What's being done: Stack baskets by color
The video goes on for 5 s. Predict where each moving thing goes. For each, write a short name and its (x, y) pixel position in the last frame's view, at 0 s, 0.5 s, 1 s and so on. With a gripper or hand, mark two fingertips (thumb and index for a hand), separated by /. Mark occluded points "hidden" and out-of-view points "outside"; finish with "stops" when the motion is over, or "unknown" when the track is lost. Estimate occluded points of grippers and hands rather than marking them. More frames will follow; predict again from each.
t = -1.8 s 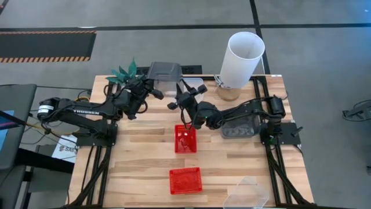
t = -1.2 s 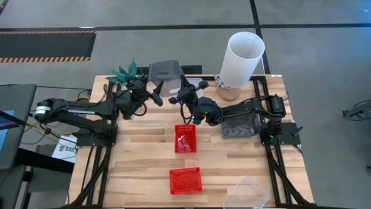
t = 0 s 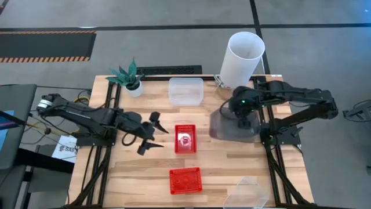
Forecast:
dark gray translucent container: (233, 125) (243, 121) (243, 120) (242, 120) (240, 120) (238, 121) stops
robot's left gripper: (168, 134)/(164, 146) (170, 134)/(167, 142) (170, 129)/(168, 136) (170, 128)/(168, 135) (170, 129)/(168, 136) (170, 129)/(168, 136) (170, 130)/(168, 137) (171, 129)/(169, 136) (174, 146)/(171, 153) (181, 168)/(179, 174) (189, 166)/(188, 172)
robot's right gripper: (231, 113)/(231, 113) (241, 109)/(241, 109) (240, 108)/(240, 108) (236, 110)/(236, 110) (237, 110)/(237, 110) (237, 111)/(237, 110) (237, 112)/(237, 108) (237, 112)/(237, 106) (231, 121)/(231, 116) (229, 147)/(228, 140) (235, 159)/(234, 154)

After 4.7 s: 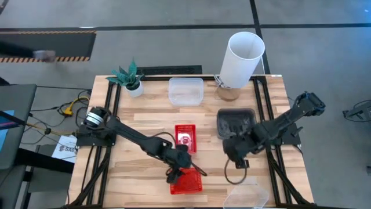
red plastic basket: (185, 181) (187, 182) (190, 186) (197, 165) (188, 141) (182, 132) (181, 136) stops
robot's left gripper: (187, 167)/(185, 174) (187, 167)/(187, 174) (189, 173)/(189, 173) (200, 158)/(200, 158) (177, 128)/(177, 128) (173, 129)/(173, 129) (172, 134)/(172, 134) (174, 132)/(175, 132) (171, 133)/(174, 133) (173, 134)/(176, 134) (177, 129)/(180, 132)
robot's right gripper: (231, 153)/(230, 147) (237, 161)/(236, 156) (238, 164)/(238, 158) (236, 162)/(236, 157) (234, 156)/(234, 150) (234, 153)/(234, 148) (235, 153)/(235, 147) (235, 153)/(235, 147) (235, 153)/(235, 147) (235, 152)/(236, 147) (241, 173)/(239, 168)

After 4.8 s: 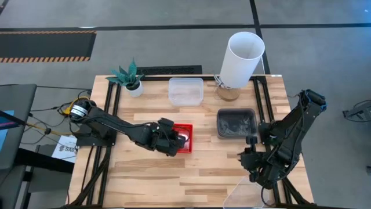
clear plastic container: (246, 197) (246, 197) (246, 197) (246, 197) (247, 198) (247, 198) (244, 190) (243, 186) (243, 183) (242, 180) (237, 182)
robot's left gripper: (175, 130)/(178, 131) (180, 138)/(182, 142) (178, 141)/(182, 151) (178, 141)/(182, 154) (178, 141)/(182, 155) (177, 146)/(181, 159) (176, 147)/(181, 161) (176, 151)/(180, 164) (183, 154)/(187, 168) (195, 153)/(199, 166) (203, 154)/(206, 167)
robot's right gripper: (237, 159)/(237, 154) (245, 185)/(243, 178) (256, 185)/(258, 175) (259, 190)/(263, 180) (256, 189)/(260, 179) (244, 181)/(244, 179) (232, 166)/(232, 166) (225, 163)/(225, 163) (223, 161)/(223, 161) (223, 159)/(223, 159) (217, 158)/(217, 158)

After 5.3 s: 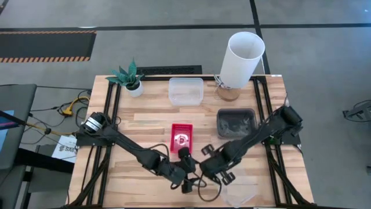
clear plastic container: (234, 185) (229, 178) (230, 176) (231, 173) (231, 170) (232, 169) (229, 170) (216, 154) (197, 126) (182, 102) (185, 97)
robot's left gripper: (200, 163)/(202, 177) (188, 169)/(188, 182) (187, 169)/(187, 183) (186, 166)/(186, 179) (169, 151)/(169, 163) (159, 147)/(158, 160) (155, 134)/(155, 147) stops
robot's right gripper: (213, 168)/(213, 168) (210, 171)/(210, 171) (211, 172)/(208, 171) (216, 177)/(209, 171) (238, 167)/(237, 157) (236, 165)/(238, 156) (230, 160)/(230, 158) (218, 148)/(218, 148) (190, 112)/(190, 112) (178, 87)/(178, 87) (182, 74)/(182, 74)

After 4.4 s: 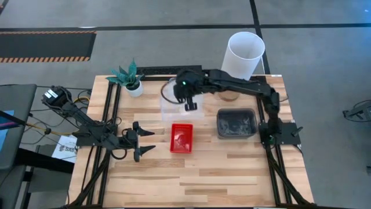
clear plastic container: (182, 103) (184, 98) (187, 92) (188, 88) (189, 89) (188, 89) (187, 90) stops
human hand: outside outside outside outside (201, 208)/(205, 203) (200, 208)/(204, 201) (200, 208)/(203, 200) (201, 203)/(206, 195) stops
robot's right gripper: (179, 92)/(179, 92) (180, 75)/(180, 75) (187, 73)/(187, 73) (187, 74)/(187, 74) (188, 75)/(188, 75) (188, 76)/(188, 74) (187, 79)/(187, 75) (189, 77)/(189, 73) (189, 78)/(189, 77) (189, 80)/(189, 80) (189, 81)/(189, 80)

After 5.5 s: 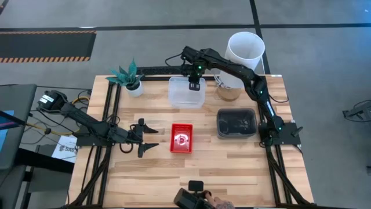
robot's left gripper: (159, 133)/(159, 144) (159, 133)/(159, 144) (159, 133)/(159, 144) (159, 133)/(159, 144) (159, 133)/(159, 144) (165, 125)/(165, 137) (155, 110)/(155, 123) (142, 107)/(143, 120) (142, 109)/(143, 121) (141, 111)/(143, 122) (144, 113)/(145, 123)
robot's right gripper: (190, 82)/(190, 79) (188, 81)/(188, 77) (189, 81)/(189, 80) (188, 82)/(188, 79) (188, 81)/(189, 74) (197, 102)/(196, 96) (207, 118)/(205, 114) (217, 120)/(216, 117) (222, 117)/(222, 114) (231, 118)/(231, 116) (232, 119)/(232, 116)

